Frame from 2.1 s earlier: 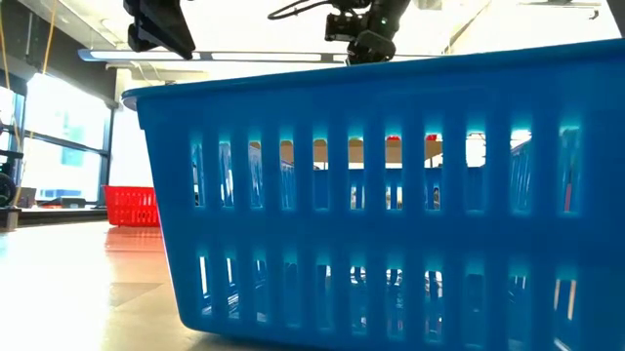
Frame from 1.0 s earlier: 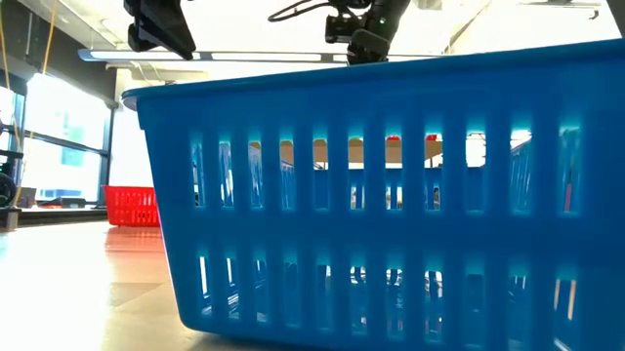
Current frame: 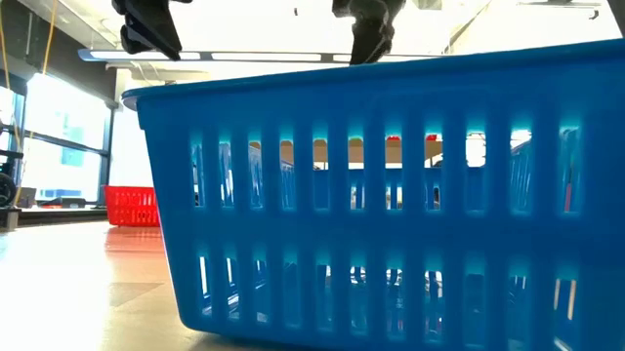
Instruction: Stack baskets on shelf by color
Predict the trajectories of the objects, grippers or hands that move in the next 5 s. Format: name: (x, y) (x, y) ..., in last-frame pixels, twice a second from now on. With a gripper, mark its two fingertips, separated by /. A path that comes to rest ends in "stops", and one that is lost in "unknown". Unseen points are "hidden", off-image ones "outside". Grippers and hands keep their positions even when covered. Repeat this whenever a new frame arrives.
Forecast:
small blue plastic basket: hidden hidden hidden hidden hidden hidden (18, 148) (96, 117) (205, 80) (256, 64) (268, 54)
robot's left gripper: (179, 60)/(180, 52) (113, 60)/(107, 50) (15, 56)/outside outside outside outside outside (94, 115)/(94, 115) (195, 82)/(195, 82) (230, 60)/(230, 60) (238, 52)/(238, 52)
robot's right gripper: (350, 74)/(353, 78) (344, 57)/(345, 63) (342, 45)/(343, 53) (343, 45)/(343, 53) (343, 45)/(343, 53) (343, 46)/(344, 54) (343, 37)/(343, 46) (343, 22)/(343, 35) outside/(311, 10) outside/(298, 9) (291, 6)/(296, 16)

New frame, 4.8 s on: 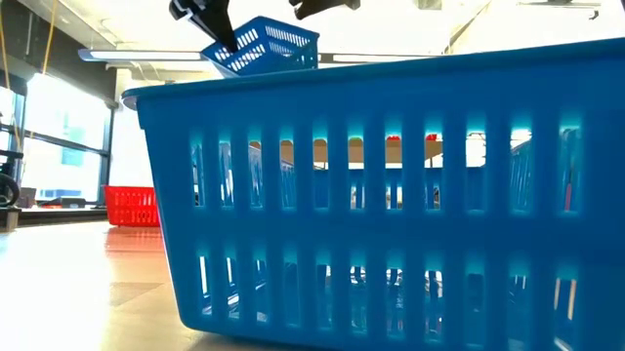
small blue plastic basket: (264, 54) (273, 54) (283, 54) (288, 52) (285, 50) (282, 47) (271, 57) (267, 77) (268, 87) (268, 93) hidden
robot's left gripper: (236, 51)/(236, 51) (252, 43)/(252, 43) (257, 38)/(258, 38) (258, 46)/(264, 44) (254, 26)/(262, 20) (228, 8)/(236, 2) (205, 19)/(211, 16) (199, 24)/(205, 22) stops
robot's right gripper: (292, 4)/(298, 15) (296, 19)/(303, 27) (307, 42)/(307, 42) (309, 50)/(309, 50) (316, 61)/(316, 61) (303, 48)/(303, 48) (299, 65)/(299, 65) (296, 86)/(296, 86) (299, 96)/(299, 96) (297, 102)/(297, 102) (291, 96)/(299, 102)

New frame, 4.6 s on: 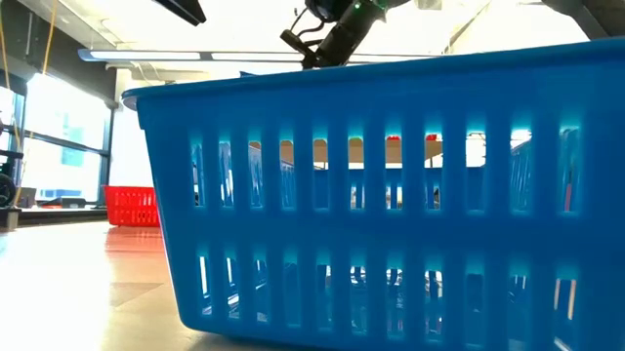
robot's left gripper: (198, 24)/(205, 22) (198, 24)/(205, 22) (195, 27)/(201, 25) (191, 31)/(198, 28) (184, 37)/(189, 28) (184, 36)/(189, 27) (185, 39)/(189, 28) (159, 90)/(160, 84) (154, 149)/(150, 149) (158, 169)/(154, 172) (149, 194)/(147, 201)
robot's right gripper: (296, 101)/(297, 102) (289, 93)/(297, 100) (294, 87)/(302, 94) (315, 75)/(323, 82) (346, 65)/(353, 70) (391, 55)/(396, 59) (443, 46)/(446, 50) (457, 43)/(461, 51) (450, 44)/(454, 52) (445, 44)/(449, 51) (441, 40)/(445, 48)

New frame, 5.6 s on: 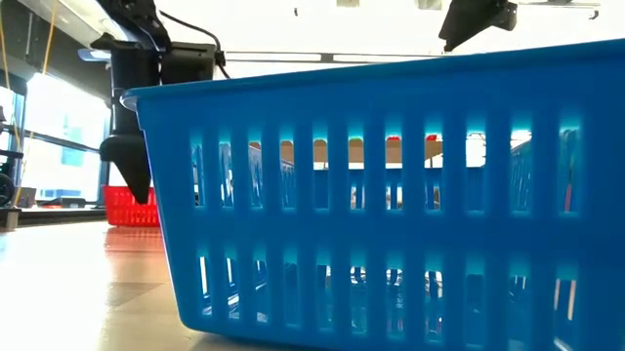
red plastic basket: (141, 206) (139, 181) (144, 123) (172, 101) (199, 79) (213, 90) (227, 86) (238, 82) (240, 77) (239, 56) (242, 59)
robot's left gripper: (145, 201)/(145, 202) (139, 189)/(139, 189) (137, 108)/(137, 108) (165, 27)/(165, 26) (179, 61)/(179, 61) (185, 88)/(185, 88) (189, 85)/(189, 85) (203, 76)/(203, 76) (210, 74)/(209, 74) (208, 79)/(198, 83) (206, 73)/(182, 82)
robot's right gripper: (441, 40)/(445, 48) (441, 37)/(445, 46) (412, 7)/(419, 24) outside outside/(335, 16) (303, 42)/(317, 62) (284, 50)/(298, 71) (285, 58)/(299, 77) (290, 72)/(291, 74) (290, 75)/(290, 75) (299, 86)/(299, 86)

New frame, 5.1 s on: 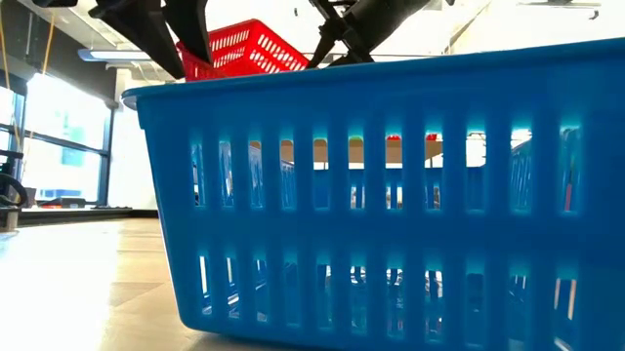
red plastic basket: (243, 59) (259, 79) (257, 80) (279, 69) (317, 51) (355, 32) (398, 38) (404, 60) (398, 80) hidden hidden
robot's left gripper: (204, 71)/(179, 80) (217, 45)/(200, 59) (205, 31)/(184, 45) (204, 7)/(186, 15) (212, 8)/(202, 12) (216, 22)/(216, 25) (210, 41)/(212, 41) stops
robot's right gripper: (301, 87)/(301, 87) (309, 95)/(309, 95) (310, 96)/(310, 96) (314, 88)/(314, 88) (348, 43)/(348, 43) (379, 32)/(379, 32) (416, 39)/(416, 39) (419, 57)/(419, 57) (417, 72)/(417, 72) (417, 90)/(417, 90) (413, 100)/(413, 100)

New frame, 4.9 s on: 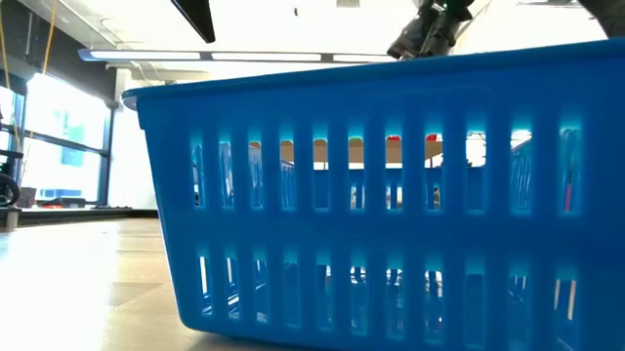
robot's left gripper: (210, 43)/(213, 44) (209, 43)/(212, 44) (209, 43)/(212, 44) (209, 43)/(212, 44) (209, 44)/(211, 43) (207, 45)/(209, 42) (212, 44)/(214, 40) (220, 45)/(224, 42) (222, 49)/(229, 50) (222, 53)/(228, 55) (222, 54)/(227, 56)
robot's right gripper: (413, 99)/(413, 99) (415, 103)/(415, 103) (413, 102)/(413, 103) (412, 102)/(420, 106) (414, 76)/(421, 81) (423, 64)/(429, 67) (448, 51)/(455, 53) (495, 90)/(505, 91) (506, 132)/(517, 133) (524, 153)/(536, 152) (554, 178)/(567, 175)

